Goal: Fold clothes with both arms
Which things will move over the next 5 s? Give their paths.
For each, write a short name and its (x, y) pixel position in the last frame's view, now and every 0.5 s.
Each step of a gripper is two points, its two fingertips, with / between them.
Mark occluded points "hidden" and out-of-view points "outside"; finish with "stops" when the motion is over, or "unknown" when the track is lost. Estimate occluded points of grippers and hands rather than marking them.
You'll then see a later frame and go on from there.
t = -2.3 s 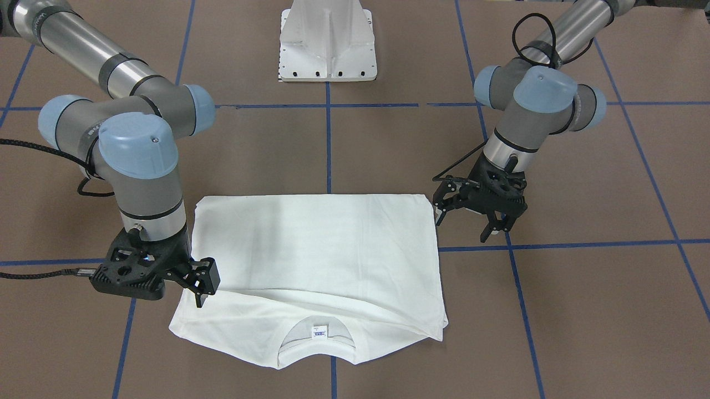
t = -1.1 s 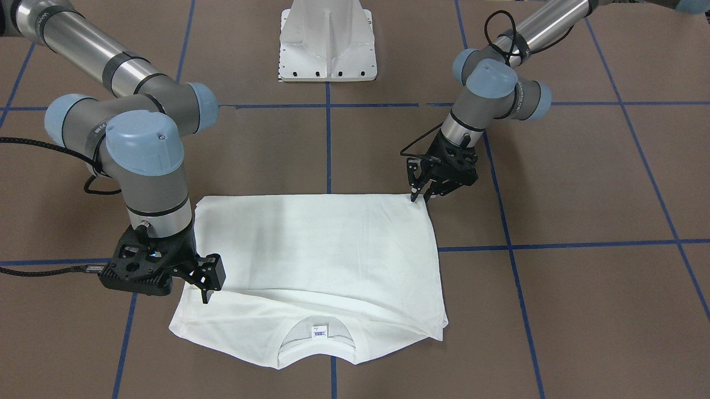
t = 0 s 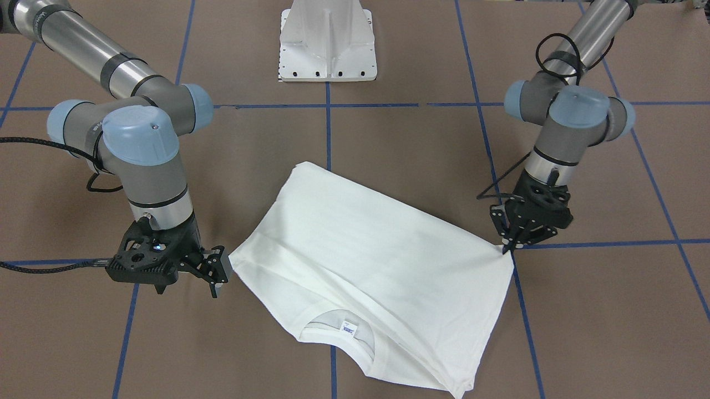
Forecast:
white T-shirt: (374, 282) (389, 288) (404, 294) (413, 297) stops
robot's left gripper: (508, 256)/(507, 256) (547, 323)/(545, 323) (554, 340)/(542, 337) (572, 323)/(528, 310) (579, 315)/(534, 302) (580, 314)/(536, 301) stops
robot's right gripper: (214, 294)/(165, 291) (220, 292)/(170, 289) (252, 283)/(205, 279) (312, 265)/(272, 259) (325, 260)/(292, 254) (321, 253)/(289, 249) (315, 252)/(286, 248) (313, 251)/(289, 248) (310, 251)/(290, 249) (310, 251)/(292, 249) (303, 251)/(298, 251)

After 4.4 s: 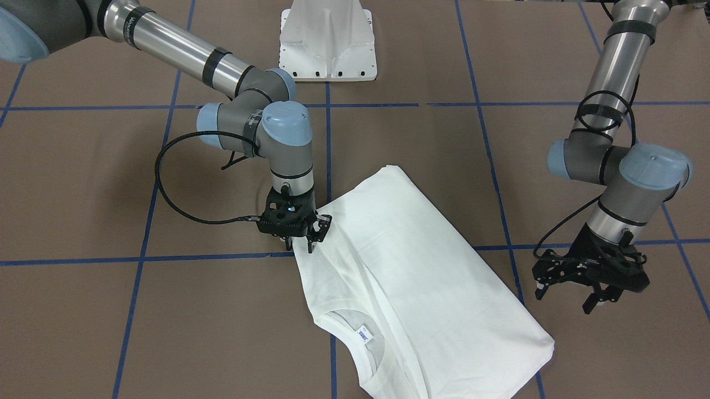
white T-shirt: (413, 297) (413, 297) (404, 294) (378, 275) (354, 246) stops
robot's right gripper: (310, 251)/(291, 249) (305, 251)/(296, 250) (295, 249)/(294, 249) (278, 195)/(277, 195) (293, 143)/(292, 143) (303, 140)/(289, 140) (322, 176)/(283, 174) (339, 209)/(300, 204) (330, 206)/(292, 201) stops

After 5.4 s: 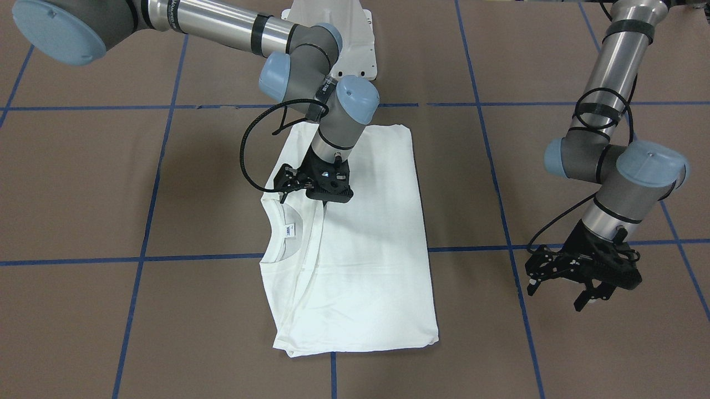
robot's left gripper: (574, 308)/(530, 293) (573, 308)/(530, 293) (570, 303)/(527, 287) (542, 262)/(503, 243) (472, 172)/(441, 153) (426, 139)/(400, 128) (412, 138)/(394, 132) (407, 136)/(390, 131) (398, 137)/(397, 137) stops
robot's right gripper: (319, 206)/(282, 202) (276, 193)/(239, 191) (247, 187)/(207, 186) (275, 158)/(233, 161) (271, 141)/(232, 145) (271, 134)/(234, 138) (271, 134)/(234, 138) (271, 134)/(234, 138) (274, 132)/(238, 135) (291, 129)/(259, 123) (298, 137)/(273, 126)

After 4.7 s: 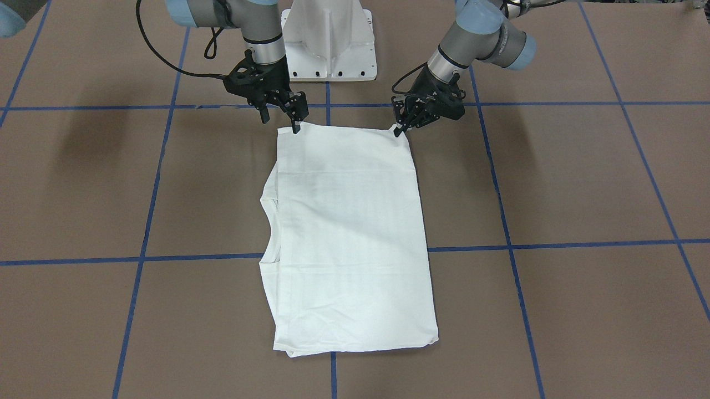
white T-shirt: (348, 241) (348, 241) (348, 241) (347, 239) (346, 238) (345, 236) (346, 194) (347, 160) (349, 180) (351, 198) (352, 207)
robot's left gripper: (396, 136)/(396, 136) (396, 136)/(395, 136) (396, 136)/(395, 135) (397, 136)/(396, 136) (396, 136)/(396, 136) (391, 125)/(390, 125) (385, 75)/(384, 75) (387, 59)/(386, 58) (398, 110)/(397, 110) (412, 161)/(411, 160) (420, 207)/(419, 207)
robot's right gripper: (296, 132)/(266, 123) (302, 136)/(277, 124) (309, 130)/(284, 118) (317, 132)/(294, 121) (306, 133)/(302, 131) (294, 121)/(294, 120) (290, 79)/(289, 79) (285, 62)/(284, 62) (289, 102)/(288, 102) (296, 144)/(296, 144) (310, 200)/(309, 200)

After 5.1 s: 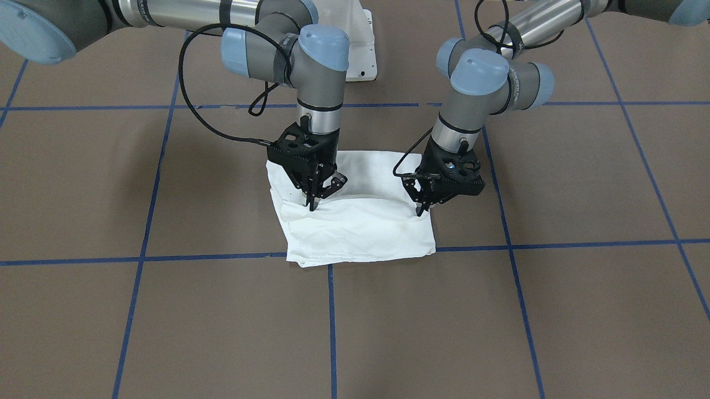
robot's left gripper: (420, 213)/(419, 213) (420, 232)/(419, 232) (427, 230)/(408, 226) (464, 230)/(424, 216) (468, 231)/(428, 216) stops
robot's right gripper: (311, 208)/(310, 208) (311, 227)/(310, 226) (328, 230)/(311, 224) (349, 220)/(313, 209) (345, 242)/(308, 229) (331, 254)/(303, 243) (323, 253)/(309, 247) (304, 261)/(304, 261) (293, 267)/(293, 267) (318, 260)/(301, 252) (327, 253)/(300, 240)

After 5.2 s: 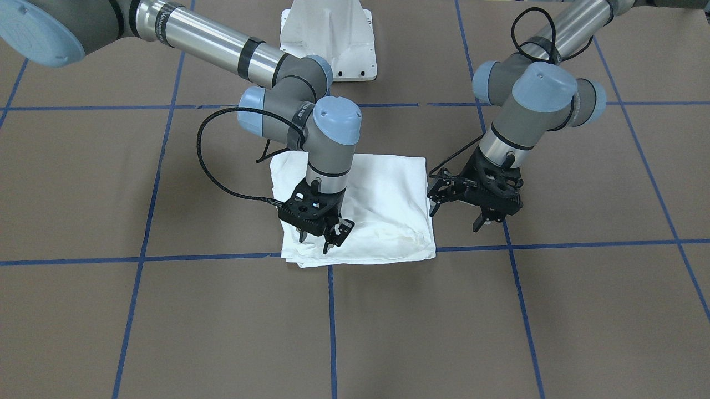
robot's left gripper: (472, 229)/(433, 215) (472, 229)/(433, 215) (473, 229)/(434, 215) (473, 226)/(434, 214) (451, 235)/(412, 227) (431, 250)/(392, 245) (448, 274)/(407, 271) (489, 291)/(445, 288) (564, 229)/(511, 217) outside/(675, 168) outside
robot's right gripper: (324, 252)/(303, 242) (313, 248)/(313, 248) (300, 257)/(299, 257) (292, 263)/(286, 260) (299, 270)/(266, 259) (289, 265)/(246, 254) (287, 264)/(244, 254) (281, 264)/(237, 255) (173, 241)/(120, 241) outside outside

